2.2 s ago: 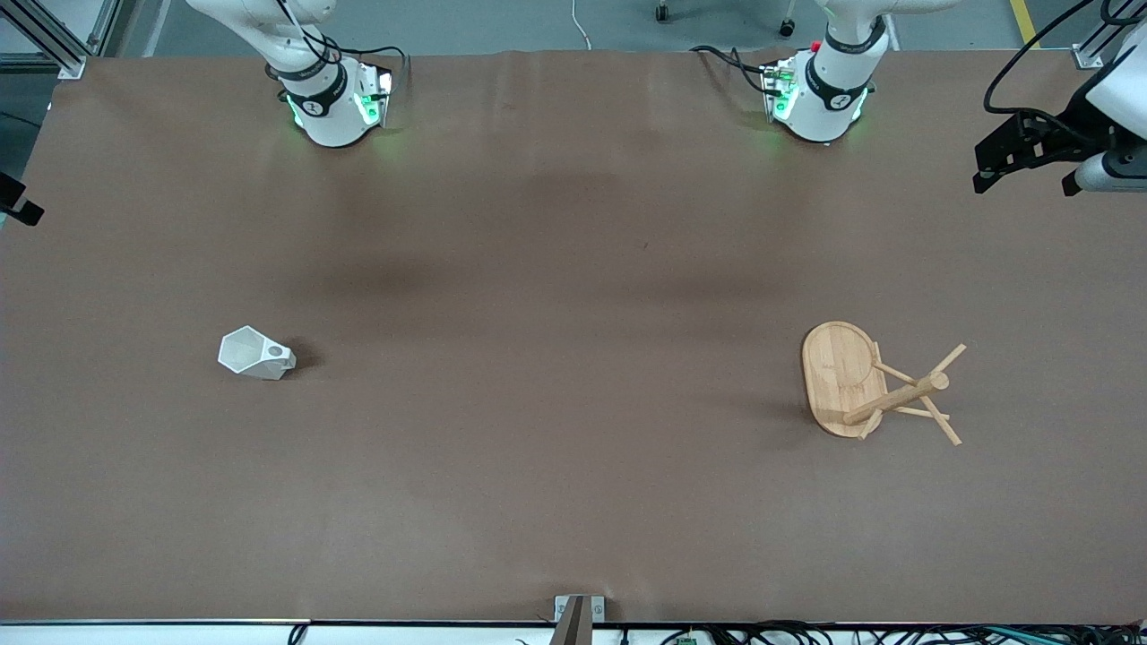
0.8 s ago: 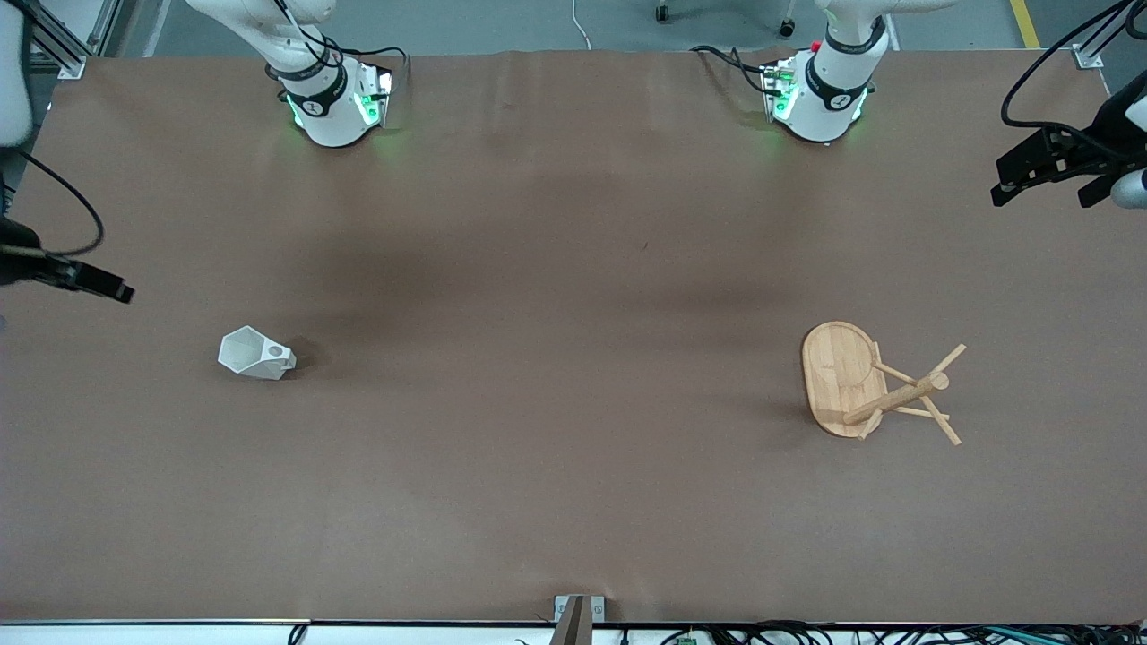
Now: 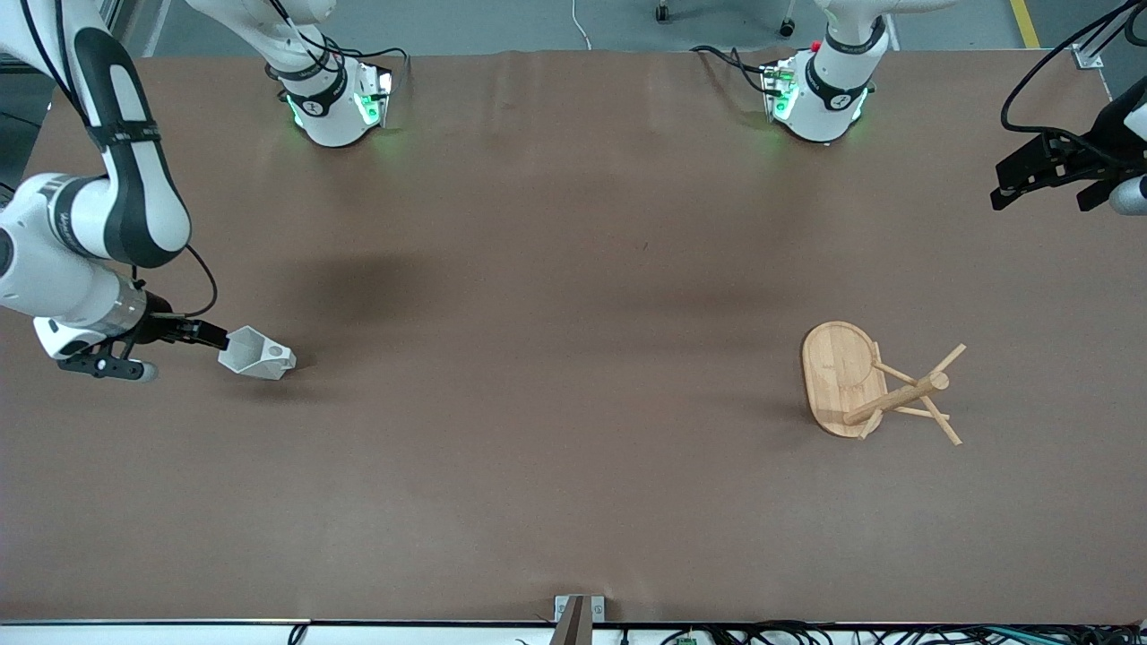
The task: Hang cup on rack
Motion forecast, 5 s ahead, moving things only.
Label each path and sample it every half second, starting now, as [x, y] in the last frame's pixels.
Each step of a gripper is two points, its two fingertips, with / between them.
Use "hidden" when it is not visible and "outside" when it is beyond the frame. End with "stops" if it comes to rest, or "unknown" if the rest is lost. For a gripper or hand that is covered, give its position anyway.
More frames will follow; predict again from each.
white faceted cup: [256, 353] [256, 353] [256, 353] [270, 348] [310, 335] [350, 321] [407, 299] [478, 261] [514, 235] [530, 223] [533, 222]
robot's left gripper: [996, 204]/[1076, 205] [1002, 204]/[1082, 204] [1000, 204]/[1080, 205] [966, 194]/[1047, 200] [986, 175]/[1068, 182] [924, 158]/[994, 197] [747, 113]/[799, 173] [584, 174]/[618, 234] [541, 187]/[569, 247] [531, 192]/[554, 251] [530, 193]/[550, 249]
robot's right gripper: [172, 336]/[221, 343] [199, 346]/[244, 350] [215, 349]/[246, 349] [234, 352]/[239, 352] [227, 342]/[230, 342] [273, 322]/[276, 322] [400, 296]/[401, 297] [483, 253]/[484, 253] [515, 231]/[516, 230] [531, 221]/[532, 220] [534, 220]/[534, 220]

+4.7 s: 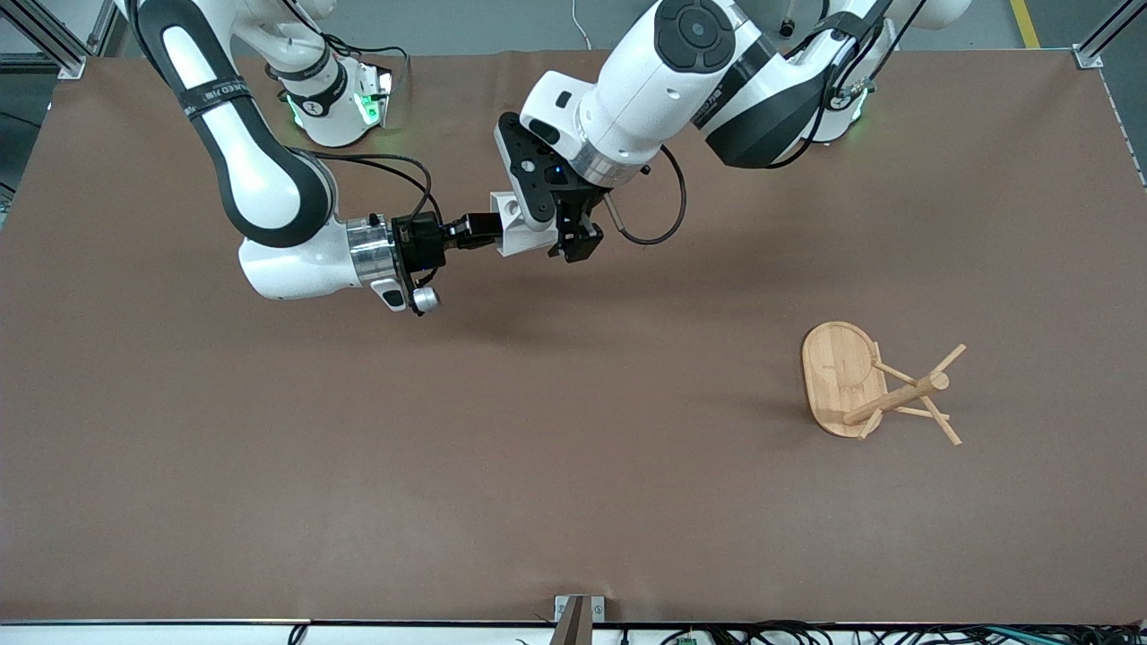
white faceted cup: [532, 222] [534, 222] [539, 221] [546, 227] [576, 252] [679, 302] [737, 329] [774, 342] [804, 348] [833, 353] [832, 354]
robot's left gripper: [531, 192]/[553, 251] [534, 195]/[551, 244] [539, 192]/[555, 240] [549, 198]/[565, 244] [574, 219]/[603, 261] [654, 260]/[702, 284] [735, 312]/[784, 325] [758, 313]/[807, 323] [797, 319]/[845, 329] [816, 326]/[863, 337] [812, 328]/[857, 340]
robot's right gripper: [532, 221]/[533, 220] [534, 220]/[535, 220] [538, 217]/[539, 215] [508, 236]/[514, 224] [357, 291]/[384, 288] [173, 308]/[228, 312] [31, 259]/[102, 272] outside/[64, 219] [3, 204]/[71, 220] outside/[64, 218] outside/[60, 217]

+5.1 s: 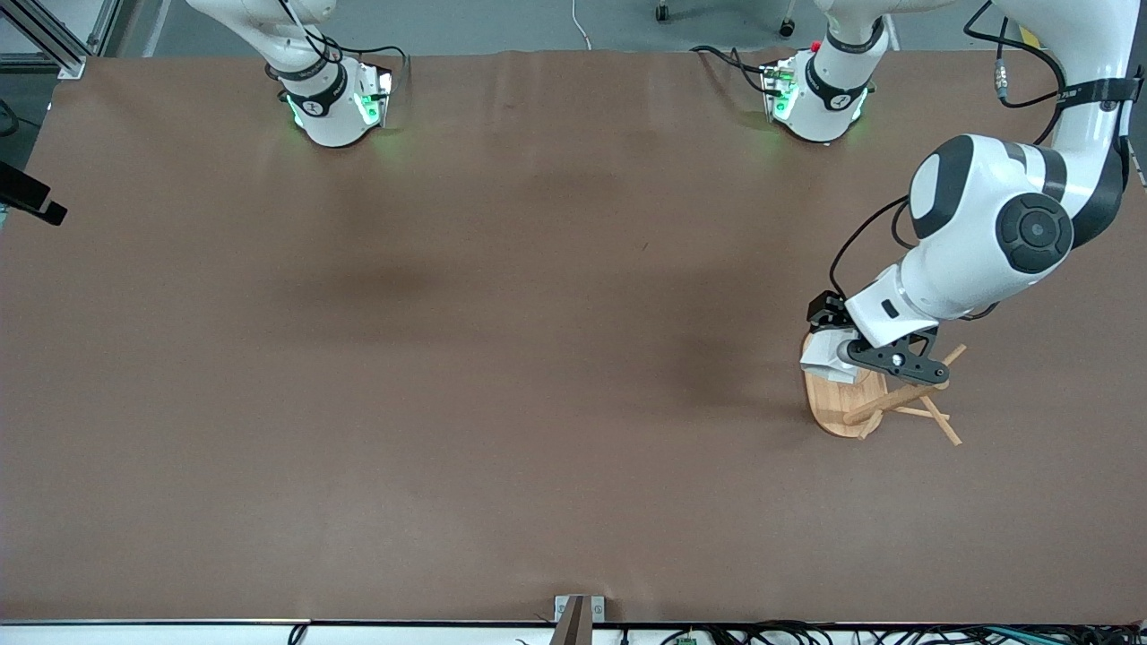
white faceted cup: [832, 355] [839, 358] [847, 362] [852, 364] [858, 366] [864, 375] [872, 389] stops
robot's left gripper: [815, 328]/[861, 341] [824, 331]/[869, 345] [832, 334]/[876, 348] [836, 337]/[881, 351] [838, 339]/[883, 353] [845, 344]/[888, 356] [844, 346]/[894, 361] [849, 353]/[904, 369] [882, 345]/[943, 361] [1014, 291]/[1098, 302] [999, 228]/[1083, 230]

